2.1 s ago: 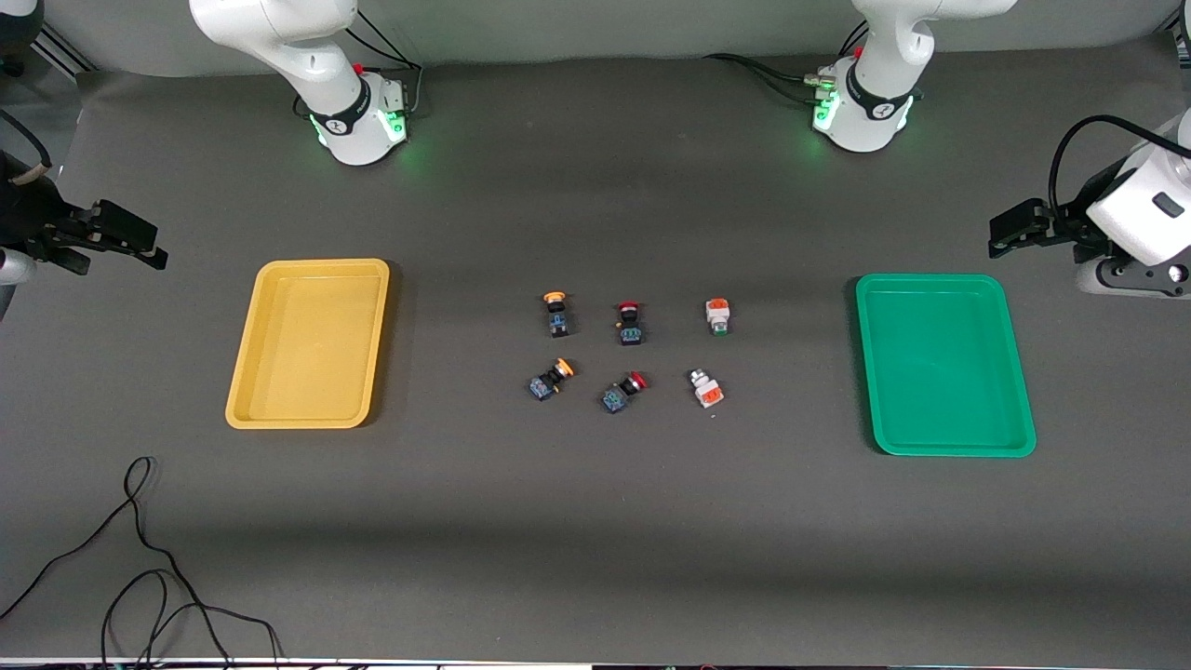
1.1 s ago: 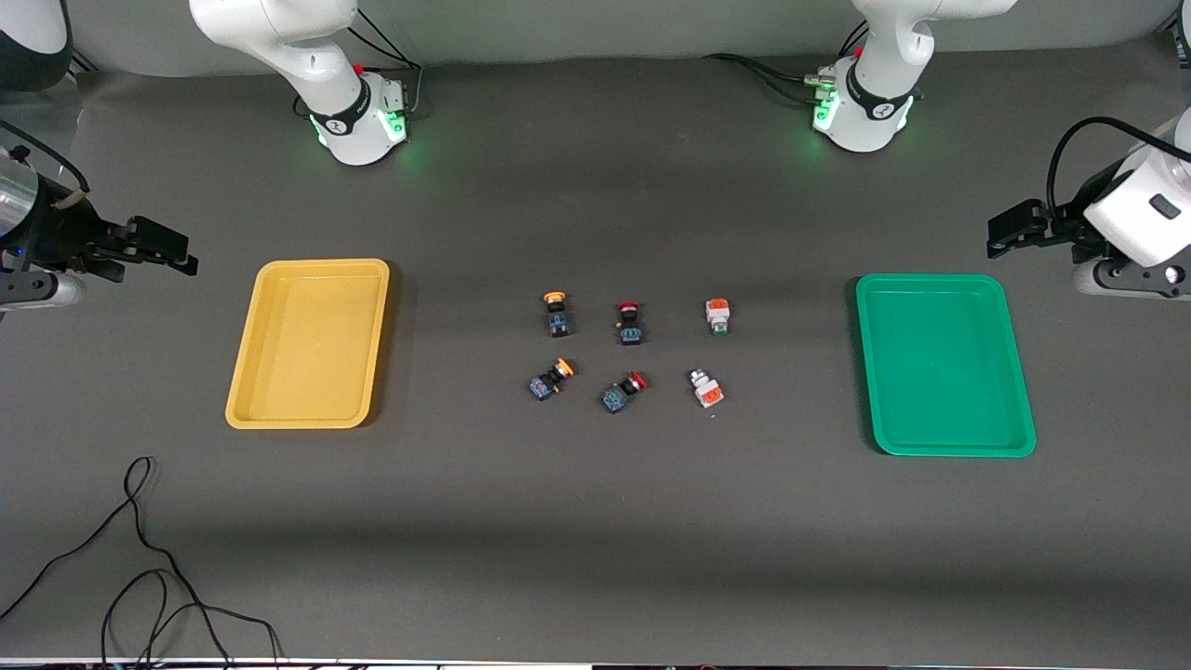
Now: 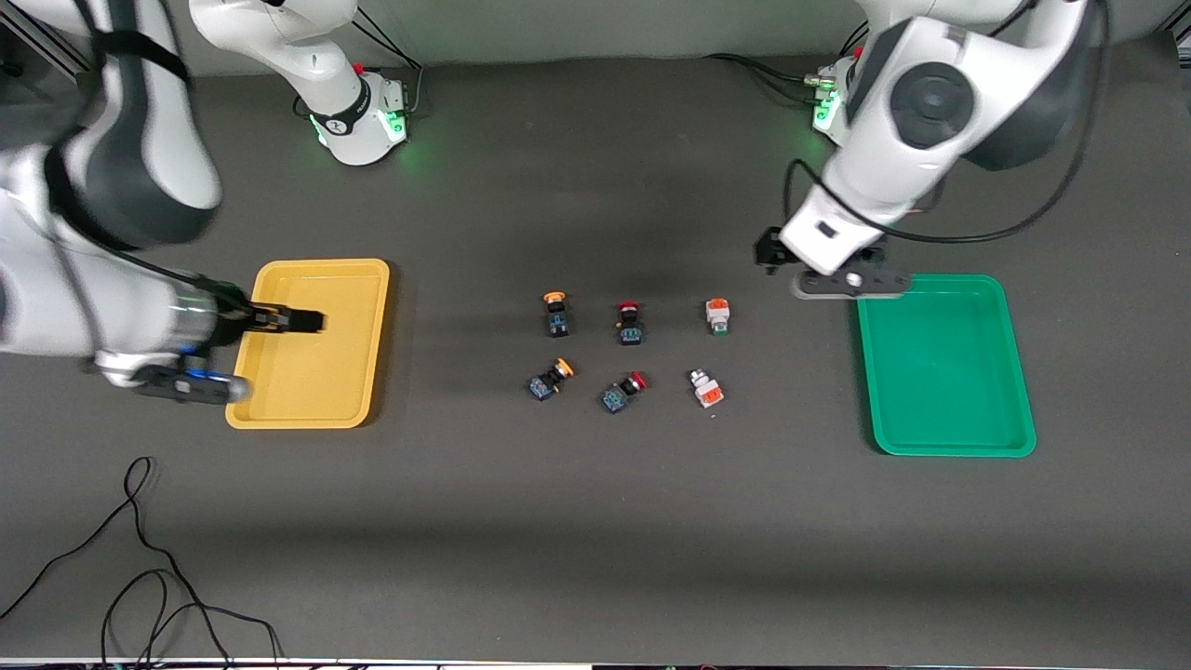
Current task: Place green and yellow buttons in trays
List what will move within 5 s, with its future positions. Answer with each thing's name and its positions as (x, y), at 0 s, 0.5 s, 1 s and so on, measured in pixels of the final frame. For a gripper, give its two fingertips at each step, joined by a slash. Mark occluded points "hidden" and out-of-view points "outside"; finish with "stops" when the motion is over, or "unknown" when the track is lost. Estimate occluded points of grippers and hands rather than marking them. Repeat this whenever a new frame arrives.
yellow-capped black button: (556, 313) (556, 313) (556, 313) (556, 313) (556, 313) hidden (555, 316) (418, 333) (278, 349) (263, 366) (284, 367)
white and orange button with green cap: (717, 314) (717, 314) hidden hidden hidden hidden hidden hidden (917, 363) stops
robot's left gripper: (770, 270)/(833, 268) (730, 270)/(788, 267) (704, 303)/(754, 301) (699, 315)/(746, 313) (697, 313)/(728, 310) (711, 321)/(732, 318) (786, 308)/(811, 303) (928, 319)/(953, 317) (913, 352)/(936, 351) (893, 361)/(925, 360) (933, 365)/(989, 362)
robot's right gripper: (267, 317)/(324, 323) (346, 320)/(399, 328) (422, 322)/(474, 336) (487, 324)/(538, 336) (540, 319)/(587, 326) (543, 312)/(581, 317) (541, 320)/(557, 323) (395, 323)/(413, 328) (229, 353)/(246, 358) (253, 369)/(268, 372) (246, 376)/(285, 383)

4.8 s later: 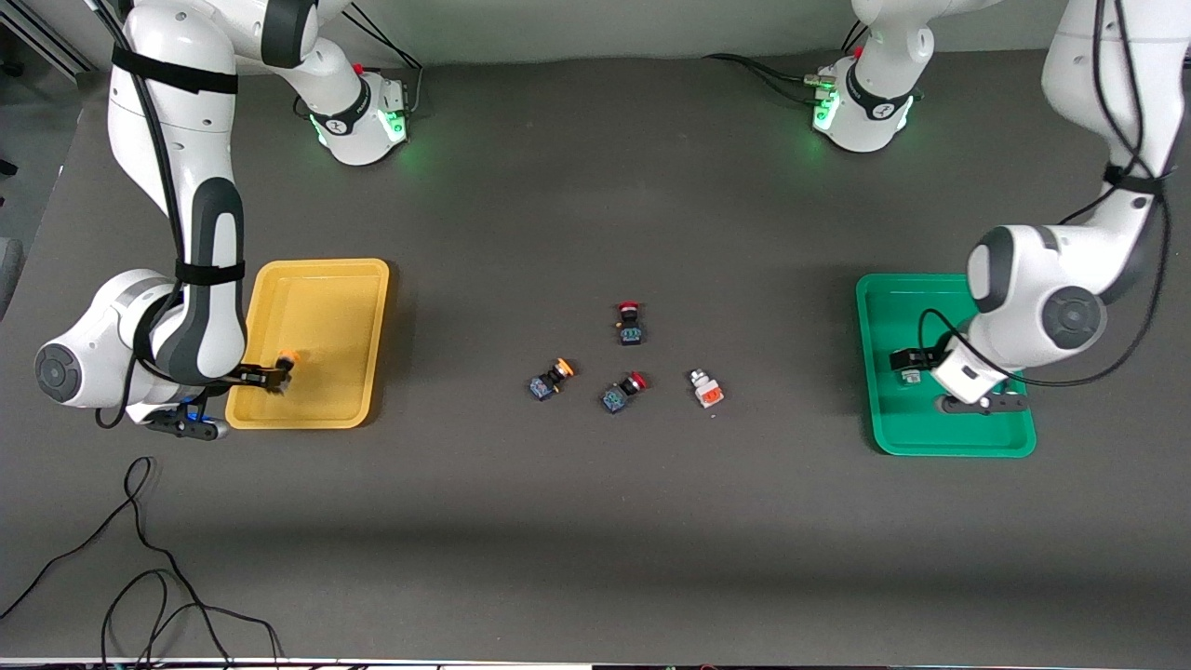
yellow-capped black button: (551, 378) (551, 378) (551, 378) (551, 378) (551, 378) (546, 385) (465, 393) (311, 378) (290, 365) (340, 370) (346, 370)
white and orange button with green cap: (705, 387) (705, 387) (705, 387) (705, 387) (705, 387) hidden hidden (696, 395) (712, 375) (863, 346) (906, 346)
robot's left gripper: (898, 366)/(948, 364) (973, 364)/(1037, 360) (856, 364)/(919, 358) (736, 362)/(794, 348) (718, 370)/(769, 347) (689, 384)/(736, 365) (688, 396)/(732, 379) (700, 396)/(720, 388) (718, 388)/(741, 379) (850, 351)/(877, 346) (998, 355)/(1025, 355)
robot's right gripper: (256, 371)/(280, 375) (256, 384)/(301, 392) (396, 391)/(443, 406) (507, 365)/(553, 383) (526, 388)/(562, 409) (535, 400)/(552, 410) (448, 407)/(464, 420) (293, 392)/(312, 403) (268, 383)/(287, 390) (323, 374)/(346, 381) (266, 384)/(310, 399)

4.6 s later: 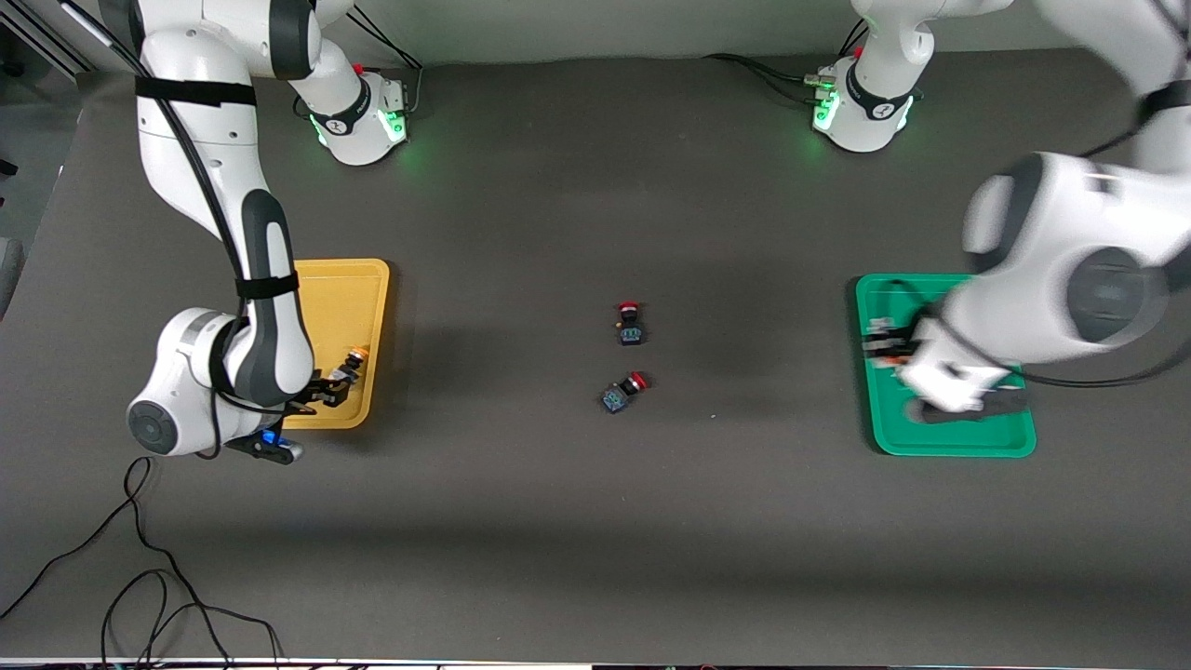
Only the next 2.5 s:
white and orange button with green cap: (882, 342) (909, 347) (935, 351) (960, 356) stops
robot's left gripper: (872, 350)/(899, 346) (1000, 357)/(1027, 358) (955, 357)/(977, 358) (956, 354)/(996, 358) (1031, 338)/(1096, 342) (1060, 294)/(1137, 300)
robot's right gripper: (319, 375)/(345, 383) (261, 385)/(306, 400) (203, 381)/(251, 394) (178, 354)/(232, 362) (181, 302)/(239, 302) (158, 278)/(220, 274)

